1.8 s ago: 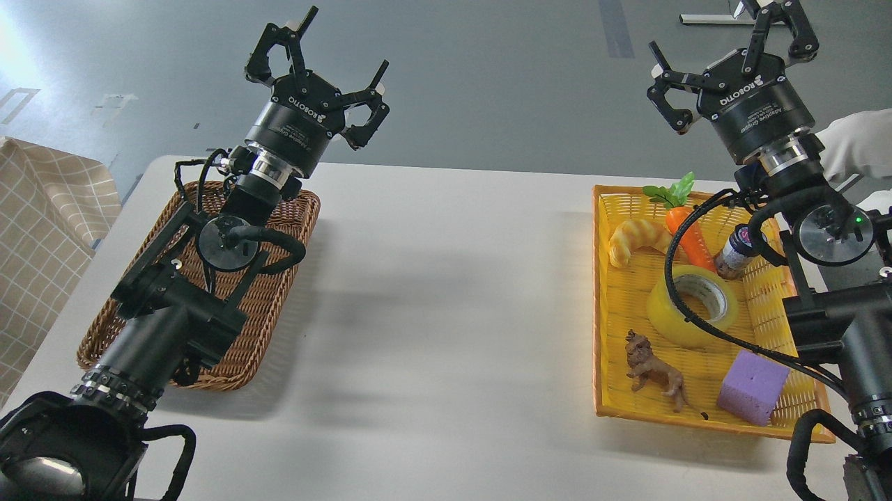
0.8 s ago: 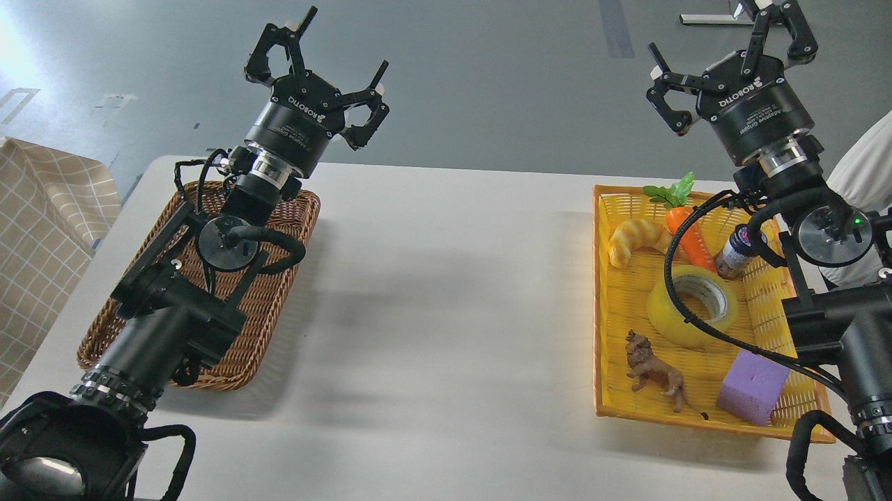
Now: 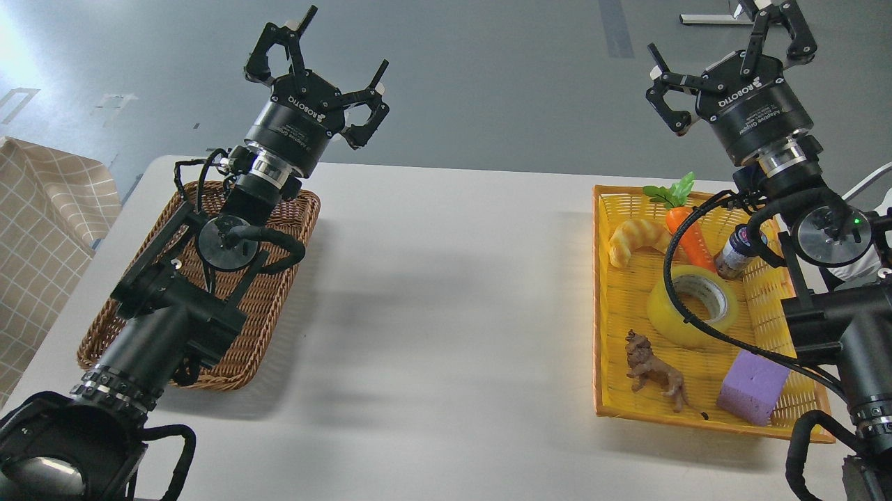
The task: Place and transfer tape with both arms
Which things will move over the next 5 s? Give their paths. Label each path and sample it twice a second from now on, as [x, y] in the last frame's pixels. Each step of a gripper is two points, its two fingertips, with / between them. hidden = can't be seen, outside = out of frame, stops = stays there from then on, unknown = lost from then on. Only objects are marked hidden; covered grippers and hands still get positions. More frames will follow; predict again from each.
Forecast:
robot's right gripper: outside/[658, 40] outside/[658, 41] outside/[658, 39] outside/[657, 42] outside/[670, 42] outside/[676, 39] outside/[679, 24] [733, 11]/[683, 81] [710, 58]/[700, 124] [729, 57]/[733, 120] [731, 82]/[755, 132]

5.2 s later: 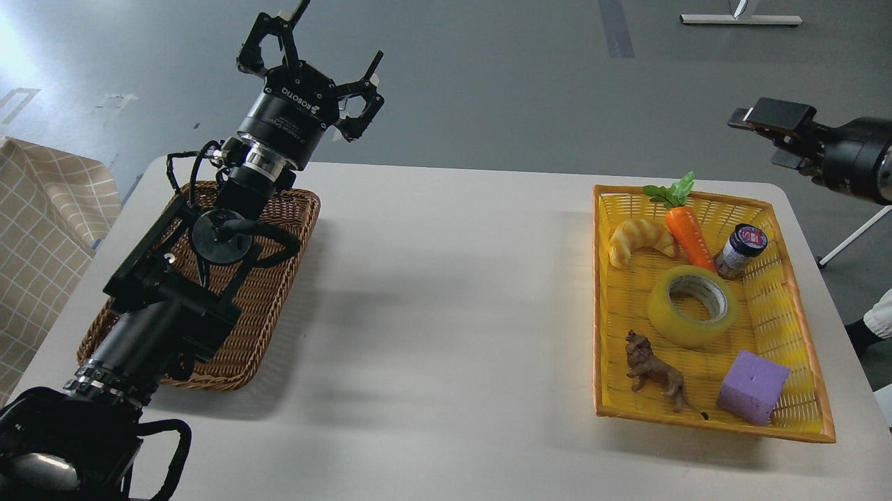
yellow tape roll: [693, 306] [693, 306] [693, 306] [693, 306] [693, 306] [693, 306] [693, 306] [696, 300] [703, 287] [711, 266] [694, 192]
robot's right gripper: [731, 128]/[772, 161] [708, 209]/[765, 217] [709, 263]/[767, 266] [712, 293]/[768, 294] [711, 300]/[759, 300] [706, 302]/[747, 303] [702, 302]/[739, 303] [703, 304]/[729, 306] [711, 306]/[711, 306] [738, 266]/[738, 266] [727, 179]/[727, 179]

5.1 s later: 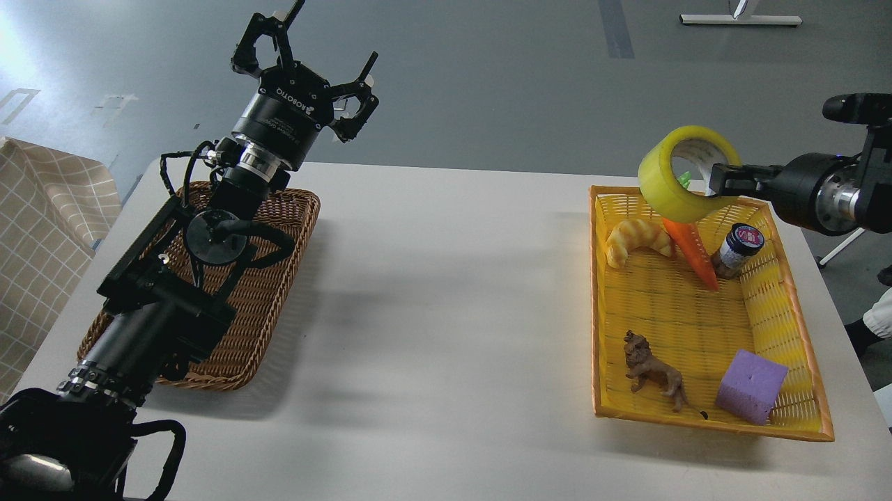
yellow tape roll: [690, 174] [611, 184] [541, 211] [486, 242] [458, 266] [472, 273] [471, 278] stops
robot's right gripper: [708, 172]/[708, 172] [633, 183]/[633, 183] [563, 205]/[563, 205] [499, 233]/[499, 233] [479, 259]/[479, 259] [494, 266]/[494, 266] [491, 269]/[491, 269] [490, 274]/[490, 274] [486, 279]/[496, 276] [465, 275]/[513, 267] [439, 251]/[492, 242]

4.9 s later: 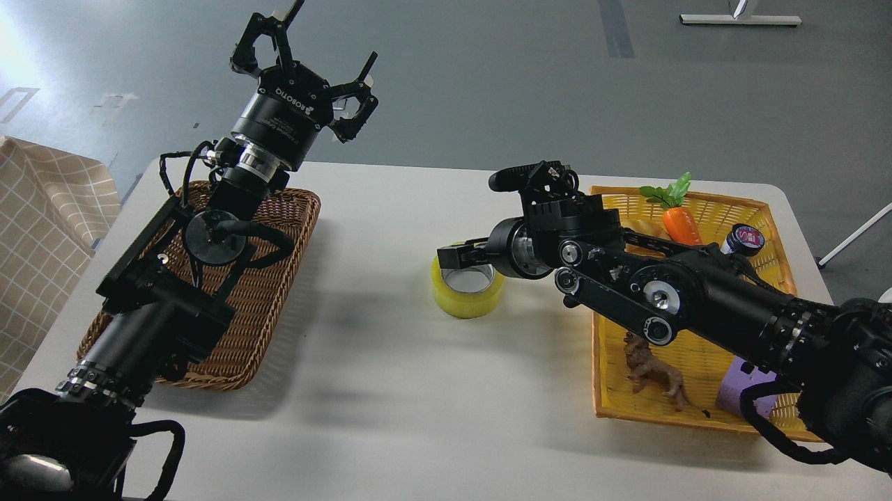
robot's left gripper: [301, 2]/[367, 52] outside/[368, 50] outside/[362, 41] outside/[365, 42] outside/[366, 27] outside/[393, 43] [435, 27]/[430, 80] [445, 118]/[413, 141] [447, 190]/[401, 181] [457, 216]/[410, 197] [465, 255]/[420, 232]
robot's right gripper: [442, 255]/[494, 246] [506, 140]/[560, 145] [629, 14]/[634, 76] outside outside outside outside/[736, 10] outside/[731, 12] stops

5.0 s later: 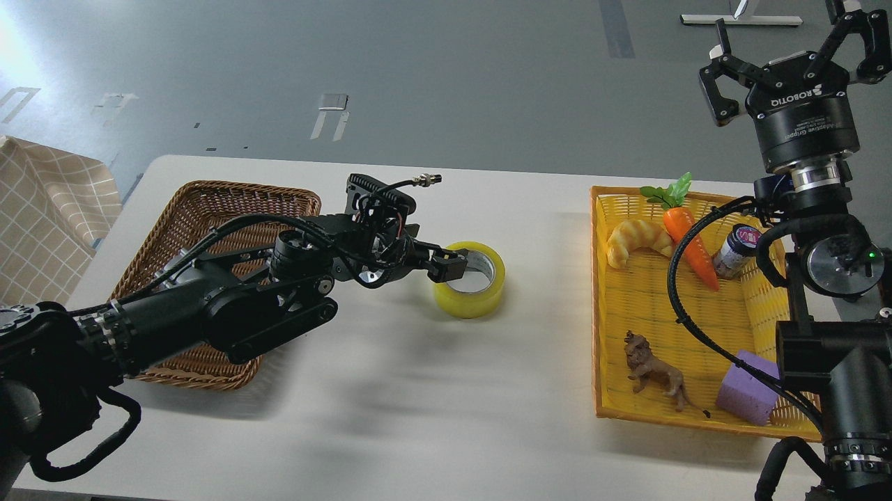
yellow tape roll: [468, 280] [468, 280] [468, 280] [468, 280] [466, 281] [462, 284] [450, 224] [331, 181] [214, 199] [210, 237] [213, 269]
robot's left gripper: [464, 255]/[420, 232] [472, 260]/[427, 238] [463, 273]/[422, 250] [467, 273]/[436, 255] [454, 269]/[443, 262] [442, 266]/[442, 266] [428, 198]/[428, 198] [296, 151]/[296, 151] [185, 177]/[185, 177] [178, 238]/[178, 238] [189, 253]/[189, 253]
robot's right gripper: outside/[730, 17] outside/[728, 21] outside/[729, 25] outside/[729, 33] [830, 0]/[730, 34] [828, 5]/[729, 38] [826, 8]/[728, 41] [825, 11]/[727, 43] [822, 14]/[725, 47] [816, 16]/[719, 49] [815, 17]/[719, 50]

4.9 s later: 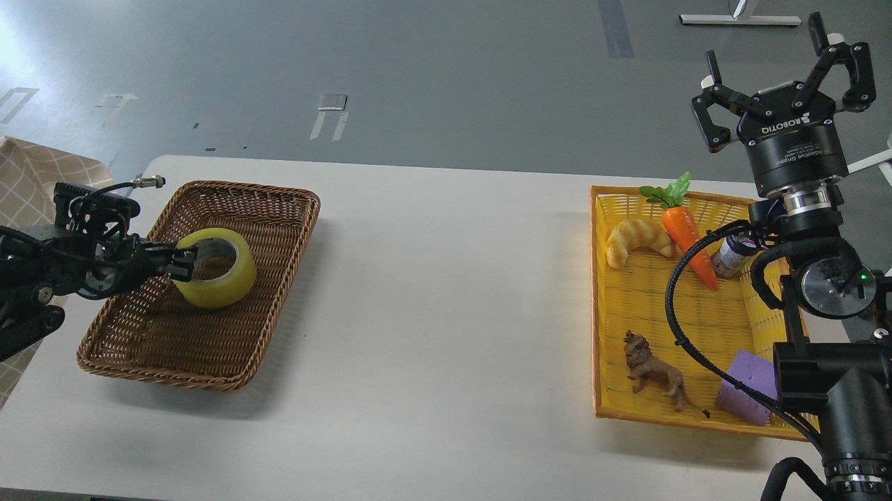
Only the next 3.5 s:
robot's left gripper: [187, 251]/[187, 251] [199, 261]/[165, 254] [204, 261]/[156, 254] [204, 213]/[154, 209] outside/[253, 38] outside outside/[340, 13] outside/[352, 34]
robot's right gripper: [816, 16]/[719, 49] [814, 23]/[719, 56] [814, 23]/[719, 56] [815, 25]/[719, 58] [817, 27]/[720, 61] outside/[689, 28] [729, 7]/[650, 60] [709, 26]/[632, 75]

